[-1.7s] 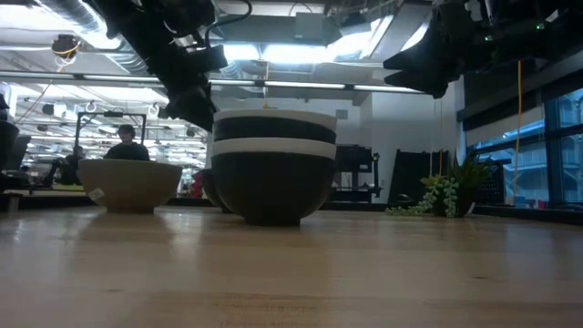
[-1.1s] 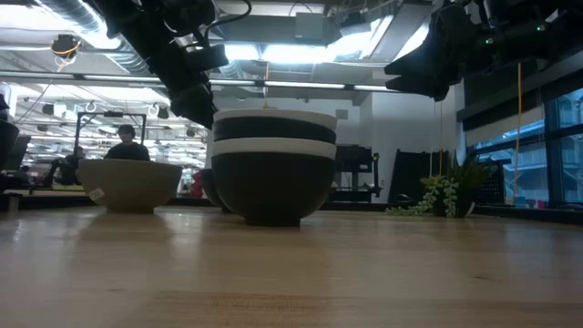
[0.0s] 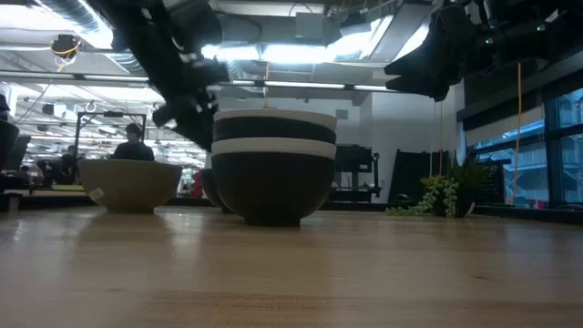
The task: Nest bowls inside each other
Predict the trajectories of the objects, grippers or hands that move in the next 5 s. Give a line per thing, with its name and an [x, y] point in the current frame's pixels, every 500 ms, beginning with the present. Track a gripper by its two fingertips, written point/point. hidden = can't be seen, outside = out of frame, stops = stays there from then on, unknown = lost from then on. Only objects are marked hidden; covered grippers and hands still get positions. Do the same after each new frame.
black bowl: [237, 190] [237, 190] [237, 190] [225, 189] [230, 161] [247, 116] [264, 71] [273, 66] [278, 89] [282, 111] [283, 116]
robot's left gripper: [224, 148]/[219, 154] [224, 166]/[219, 175] [222, 171]/[220, 175] [219, 173]/[218, 174] [217, 174]/[217, 174] [248, 125]/[248, 125] [251, 56]/[251, 56] [232, 1]/[232, 1] [247, 46]/[247, 46] [270, 87]/[269, 85] [276, 86]/[269, 78]

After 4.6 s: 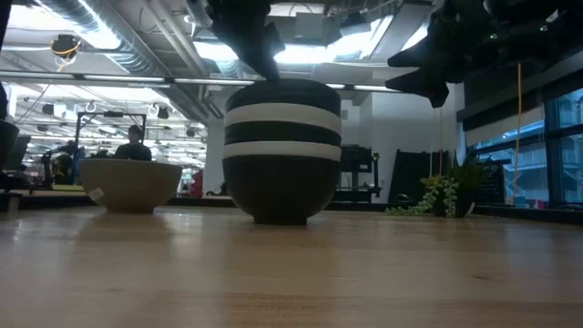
robot's left gripper: [275, 82]/[273, 79] [277, 86]/[268, 77] [248, 19]/[239, 4] [169, 70]/[173, 61] [145, 150]/[150, 145] [150, 155]/[156, 153] [147, 164]/[152, 163] [151, 166]/[155, 165] stops

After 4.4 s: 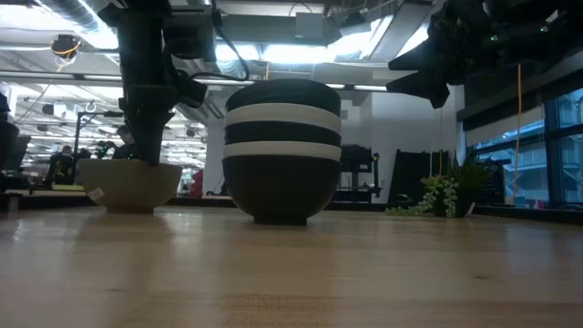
beige bowl with sticker: [129, 184] [134, 184] [138, 185] [143, 177] [148, 163] [153, 149] [115, 164] [110, 174] stops
robot's left gripper: [153, 164]/[155, 165] [153, 164]/[154, 165] [151, 165]/[151, 165] [152, 141]/[152, 141] [220, 40]/[220, 40] [252, 30]/[252, 29] [222, 90]/[222, 90] [218, 94]/[218, 94] [193, 99]/[193, 98] [175, 101]/[171, 100] [168, 96]/[160, 94]

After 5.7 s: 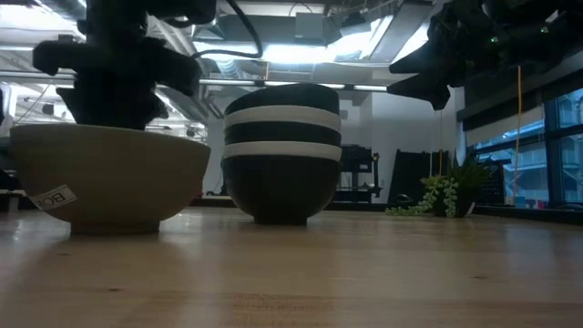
black bowl: [283, 119] [283, 119] [283, 119] [283, 119] [283, 119] [277, 119] [270, 119] [265, 118] stops
beige bowl with sticker: [110, 176] [101, 177] [91, 178] [163, 81] [234, 20] [246, 50] [257, 80] [263, 101] stops
stack of black and white bowls: [281, 162] [281, 162] [281, 162] [281, 162] [281, 162] [275, 162] [268, 161] stops
robot's left gripper: [128, 169]/[111, 169] [136, 172]/[133, 172] [134, 166]/[134, 166] [186, 72]/[186, 72] [238, 35]/[238, 35] [265, 78]/[265, 78] [268, 114]/[268, 114] [260, 120]/[261, 117] [261, 117]/[262, 109] [261, 58]/[260, 48] outside

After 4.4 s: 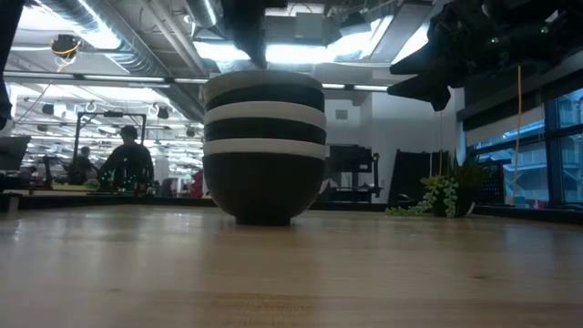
black bowl: hidden hidden hidden hidden hidden hidden hidden hidden hidden [18, 166] [101, 121]
robot's left gripper: [264, 71]/[263, 63] [217, 2]/outside [129, 30]/[105, 11] [55, 87]/[16, 66] outside outside outside [0, 163]/outside outside [40, 161]/[40, 161] [159, 70]/[159, 70]

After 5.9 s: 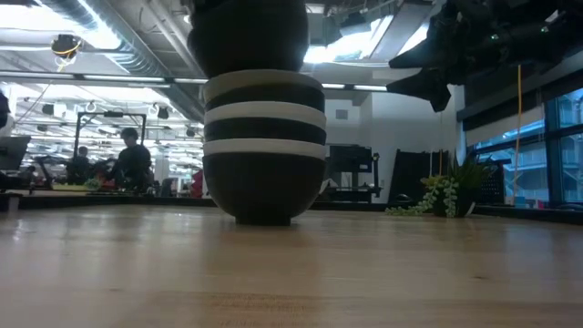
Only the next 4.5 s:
black bowl: [250, 40] [253, 62] [257, 85] [258, 90] stops
robot's left gripper: [242, 65]/[242, 65] [249, 104]/[249, 104] [249, 106]/[250, 104] [248, 107]/[249, 103] [246, 22]/[248, 13] outside [155, 22]/[149, 9] [141, 42]/[135, 32] [144, 14]/outside outside
robot's right gripper: [390, 68]/[387, 90] [390, 68]/[387, 90] [391, 71]/[388, 93] [391, 71]/[388, 93] [391, 70]/[388, 92] [402, 38]/[394, 60] [416, 36]/[406, 54] [411, 53]/[405, 67] stops

